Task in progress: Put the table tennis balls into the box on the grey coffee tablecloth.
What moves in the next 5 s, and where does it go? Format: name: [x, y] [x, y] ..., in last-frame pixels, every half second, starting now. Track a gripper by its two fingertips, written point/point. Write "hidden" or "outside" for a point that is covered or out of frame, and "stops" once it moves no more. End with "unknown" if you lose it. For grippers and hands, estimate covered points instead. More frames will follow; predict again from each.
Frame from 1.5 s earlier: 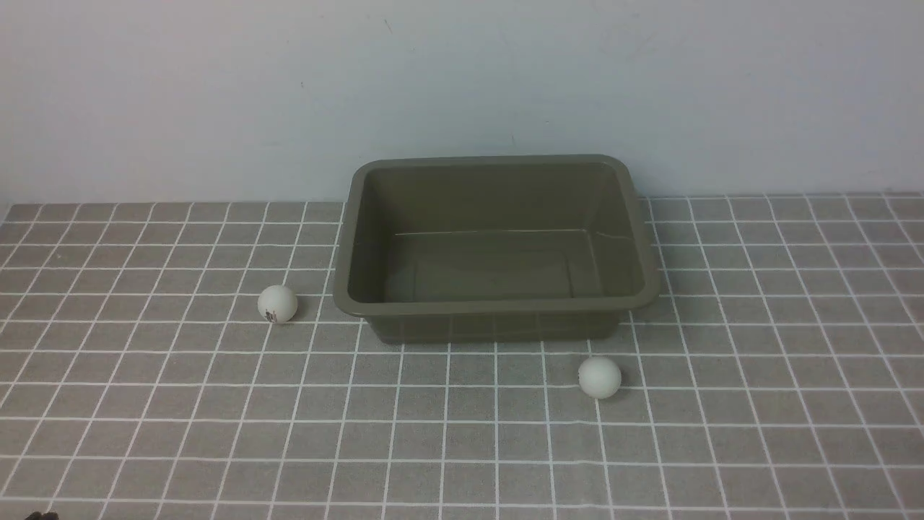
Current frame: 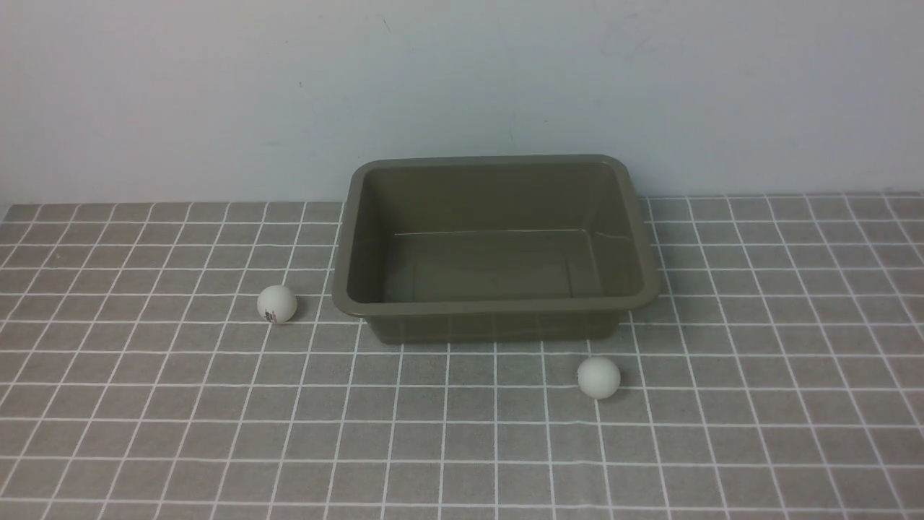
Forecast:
white table tennis ball: [277, 303] [277, 303] [277, 303] [277, 303] [310, 277] [350, 243] [385, 223] [399, 257] [408, 278] stops
white table tennis ball: [599, 377] [599, 377] [599, 377] [599, 377] [599, 377] [599, 377] [595, 359] [576, 266] [541, 235] [481, 299] [439, 254]
robot's left gripper: outside outside [200, 354]/[200, 354] [249, 281]/[261, 281] [250, 305]/[292, 308] [247, 183]/[280, 188] [393, 225]/[429, 239] [310, 145]/[314, 146] [203, 204]/[203, 204] [153, 275]/[153, 275] [155, 264]/[155, 264]
robot's right gripper: outside outside outside outside [842, 344]/[894, 339] [654, 361]/[709, 342] [583, 382]/[633, 366] [575, 397]/[610, 386] [514, 197]/[557, 186] [720, 67]/[726, 65] outside

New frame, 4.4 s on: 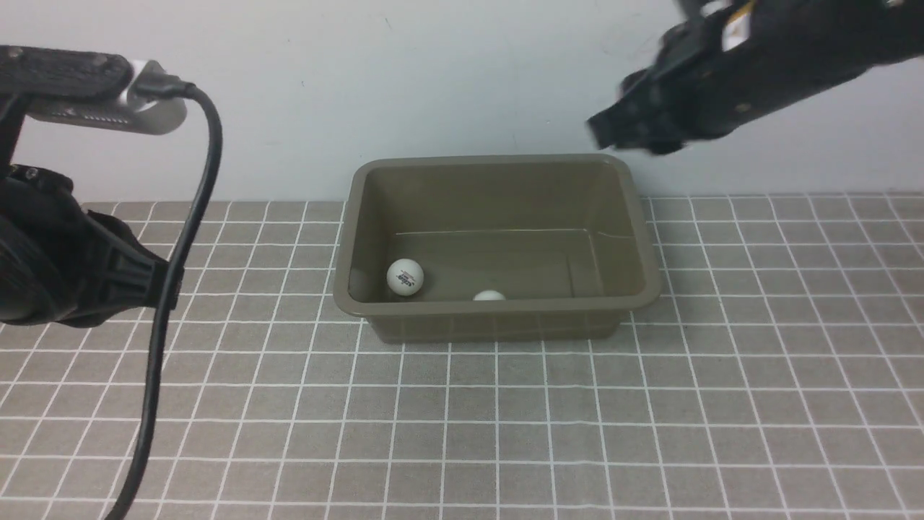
white table tennis ball: [489, 308] [447, 263] [435, 245] [474, 257] [529, 272] [585, 282] [582, 266] [584, 255] [581, 263] [579, 270] [577, 272]
robot's left gripper: [163, 281]/[163, 281] [150, 270]/[150, 270] [153, 247]/[153, 247] [50, 374]/[50, 374] [37, 418]/[37, 418] outside stops
robot's right gripper: [613, 132]/[636, 124] outside outside outside outside outside outside outside outside outside outside

